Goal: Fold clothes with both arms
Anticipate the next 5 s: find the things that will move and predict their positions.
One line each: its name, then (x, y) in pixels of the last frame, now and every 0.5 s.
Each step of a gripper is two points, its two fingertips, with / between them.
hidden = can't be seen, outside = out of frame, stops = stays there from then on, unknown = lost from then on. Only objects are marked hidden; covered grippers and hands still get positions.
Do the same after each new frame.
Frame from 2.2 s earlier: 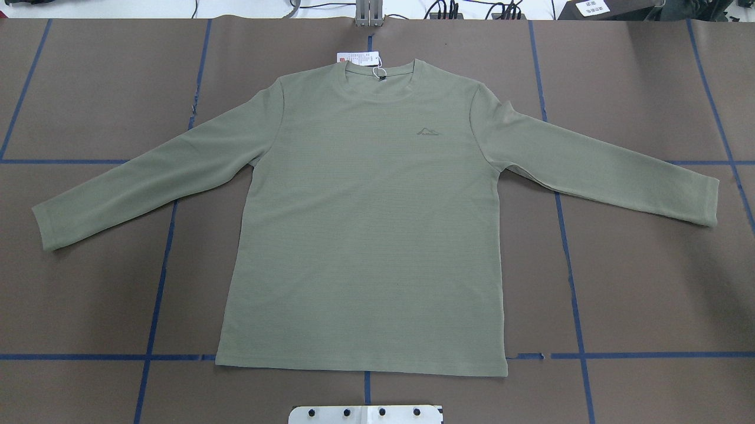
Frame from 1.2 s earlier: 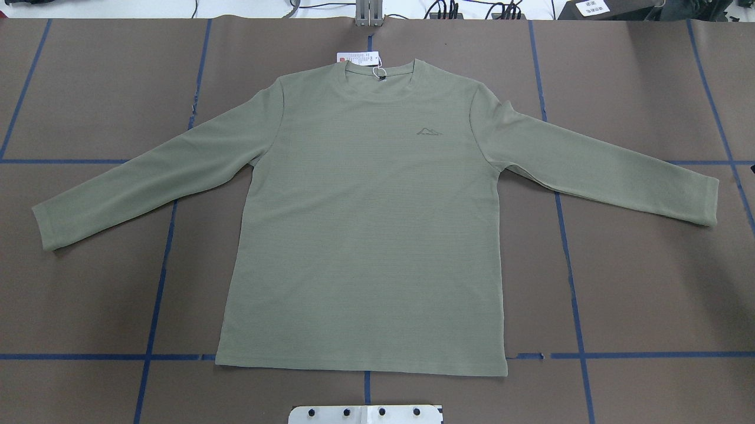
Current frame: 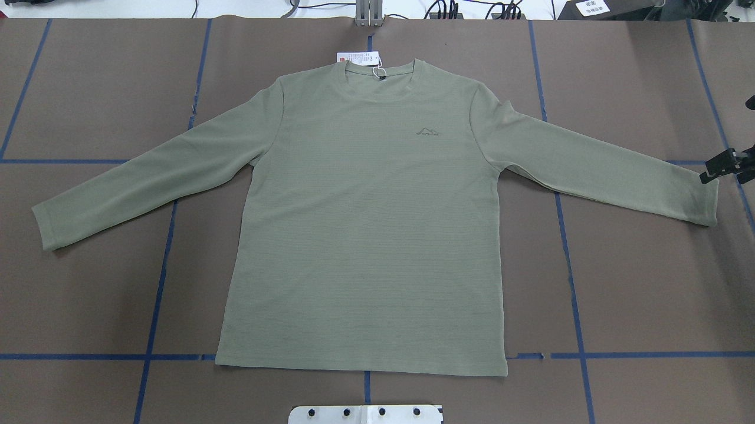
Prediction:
green long-sleeve shirt: (370, 212) (370, 212) (370, 212) (370, 212) (370, 212) (368, 212) (362, 212) (351, 213) (344, 214) (338, 215) (337, 216)
robot's right gripper: (701, 179)/(735, 180) (697, 172)/(728, 174) (697, 176)/(727, 178) (701, 180)/(726, 182) (706, 183)/(720, 185) (696, 171)/(698, 172) (617, 151)/(618, 152) (444, 138)/(445, 139) (283, 138)/(285, 139) (238, 157)/(244, 159) (207, 137)/(250, 156)

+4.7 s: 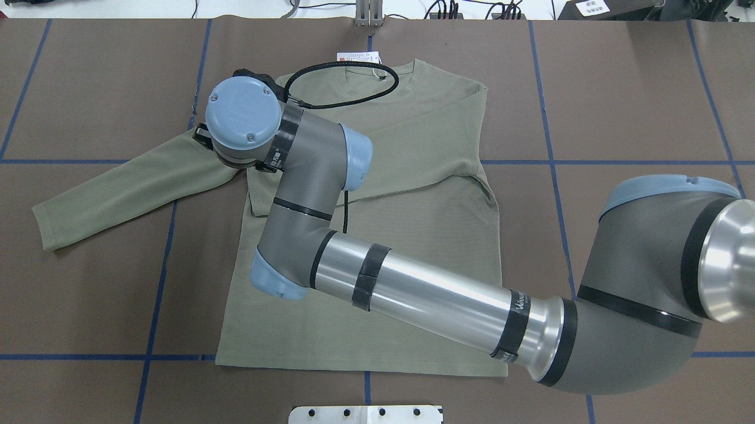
green long-sleeve shirt: (337, 216) (337, 216) (337, 216) (337, 216) (337, 216) (337, 216) (338, 216) (350, 216) (360, 219) (368, 224) (368, 224)
robot's left gripper: outside outside (9, 186)/(42, 186) (25, 201)/(55, 201) (27, 206)/(52, 207) (30, 208)/(48, 208) (43, 204)/(43, 204) (96, 164)/(97, 164) (292, 97)/(292, 97) (467, 109)/(467, 109) (470, 138)/(501, 114)
robot's right gripper: (223, 153)/(245, 162) (231, 127)/(277, 149) (365, 102)/(404, 128) (423, 99)/(461, 125) (424, 98)/(462, 125) (423, 97)/(461, 124) (422, 95)/(461, 123) (458, 88)/(496, 117) (543, 81)/(581, 104) (581, 73)/(618, 95) (583, 72)/(620, 94)

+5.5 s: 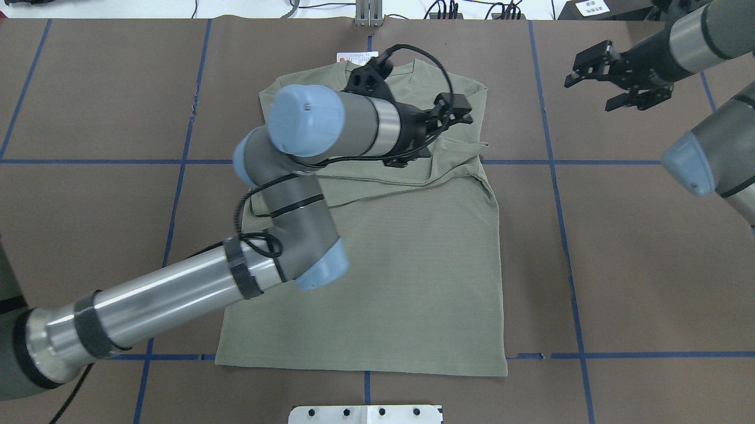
robot's left gripper: (384, 159)/(420, 130) (288, 172)/(325, 153) (269, 173)/(305, 157) (269, 175)/(305, 159) (269, 176)/(306, 159) (269, 175)/(305, 158) (261, 193)/(297, 173) (227, 281)/(266, 265) (206, 347)/(246, 332) (205, 360)/(240, 347) (207, 359)/(236, 348)
robot's right gripper: (531, 115)/(569, 136) (464, 226)/(506, 249) (454, 318)/(494, 346) (474, 346)/(510, 374) (483, 357)/(516, 381) (494, 368)/(501, 373) stops

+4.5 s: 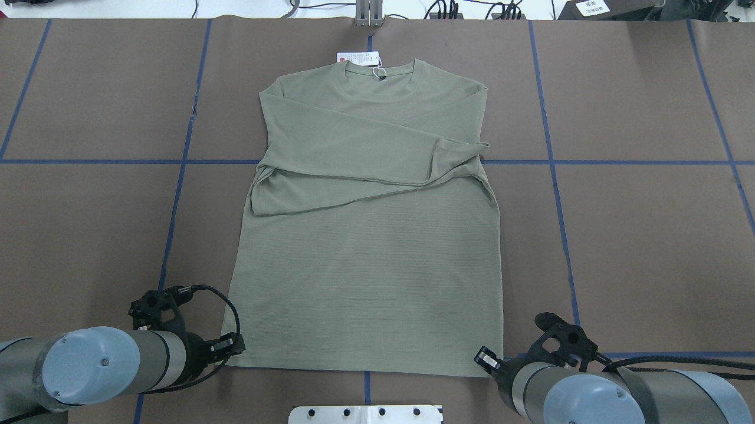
green long-sleeve shirt: (368, 224) (368, 224) (368, 224) (372, 228) (376, 243) (376, 219) (376, 188) (374, 168) (373, 156) stops
robot's left gripper: (205, 360)/(240, 347) (207, 359)/(235, 348) (222, 355)/(225, 354) (231, 370)/(232, 369) (232, 391)/(233, 390) (234, 355)/(235, 354) (259, 216)/(260, 215) (238, 131)/(239, 130) (251, 99)/(252, 99) (251, 94)/(254, 93) (233, 100)/(249, 95)
robot's right gripper: (494, 371)/(495, 372) (494, 371)/(495, 372) (493, 371)/(495, 372) (498, 382)/(499, 384) (518, 389)/(520, 390) (518, 333)/(519, 334) (506, 223)/(507, 223) (500, 122)/(502, 123) (483, 96)/(484, 96) (474, 92)/(482, 95) (469, 110)/(499, 125)

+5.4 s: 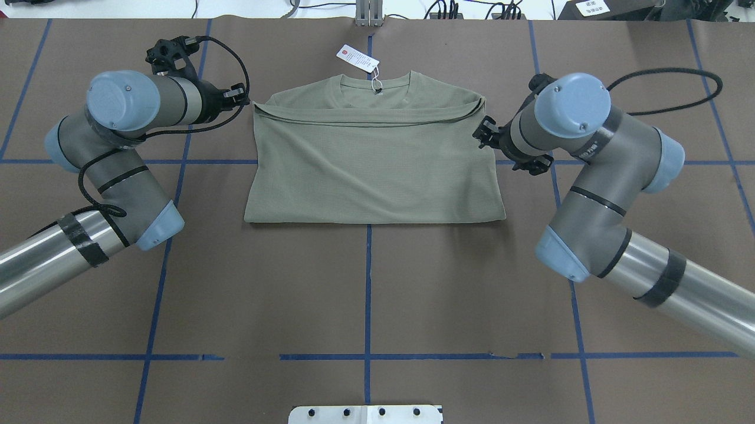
green long-sleeve shirt: (374, 154) (374, 154) (374, 154) (379, 160) (400, 189) (433, 254) (447, 291) (447, 291) (447, 291) (448, 291) (427, 267)
robot's left gripper: (231, 106)/(247, 101) (232, 110)/(248, 104) (232, 110)/(248, 105) (233, 110)/(249, 105) (238, 114)/(253, 108) (246, 137)/(263, 128) (270, 176)/(289, 163) (280, 235)/(301, 220) (280, 257)/(301, 243) (287, 255)/(298, 248) (282, 205)/(283, 204)
robot's right gripper: (483, 151)/(514, 172) (481, 185)/(509, 210) (487, 202)/(510, 222) (501, 216)/(502, 217) (510, 283)/(511, 284) outside outside (478, 297)/(518, 334) (472, 235)/(511, 267) stops

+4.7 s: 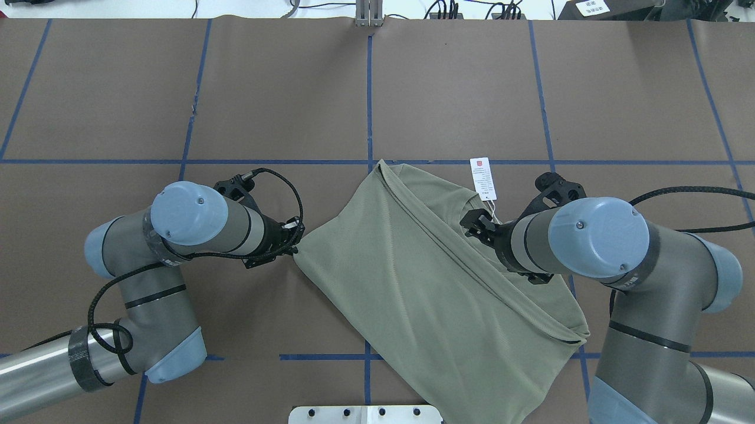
green long-sleeve shirt: (448, 291) (410, 250) (365, 201) (353, 181) stops
robot's left gripper: (290, 249)/(295, 246) (276, 163)/(277, 162) (286, 59)/(287, 58) (277, 51)/(289, 42) (246, 87)/(266, 72) (238, 95)/(258, 81) stops
robot's right gripper: (470, 233)/(509, 265) (470, 235)/(509, 266) (470, 235)/(509, 267) (461, 232)/(500, 264) (422, 236)/(464, 260) (399, 276)/(446, 274) (390, 292)/(420, 273) (389, 289)/(410, 272) (390, 287)/(408, 271) (395, 277)/(395, 277) (417, 269)/(417, 269)

